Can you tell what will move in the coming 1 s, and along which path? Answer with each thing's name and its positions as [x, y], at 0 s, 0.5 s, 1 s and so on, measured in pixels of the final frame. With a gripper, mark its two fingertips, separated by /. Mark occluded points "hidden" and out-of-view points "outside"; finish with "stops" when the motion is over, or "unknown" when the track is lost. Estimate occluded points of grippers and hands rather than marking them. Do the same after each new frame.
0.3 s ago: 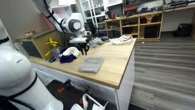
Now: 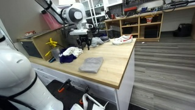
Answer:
gripper: [89, 49]/[84, 49] [90, 41]/[80, 41] [88, 34]/[78, 34]

